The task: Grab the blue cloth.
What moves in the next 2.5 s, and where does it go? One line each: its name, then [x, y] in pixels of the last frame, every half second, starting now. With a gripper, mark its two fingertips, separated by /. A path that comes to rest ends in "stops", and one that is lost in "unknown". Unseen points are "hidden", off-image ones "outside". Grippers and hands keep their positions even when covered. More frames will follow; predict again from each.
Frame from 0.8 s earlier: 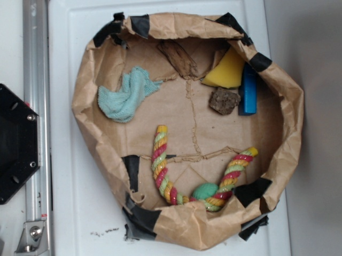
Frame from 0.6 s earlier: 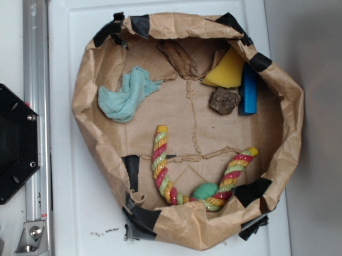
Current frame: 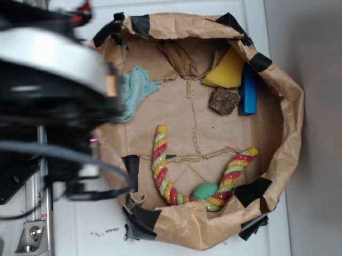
light blue cloth: [127, 94] [126, 94] [123, 94] [122, 89] [127, 79] [122, 67]
black robot gripper: [72, 125]/[83, 83] [132, 113]/[145, 76] [125, 110]/[138, 77] [128, 95]/[133, 83] [132, 85]/[136, 76] [126, 72]/[130, 62]

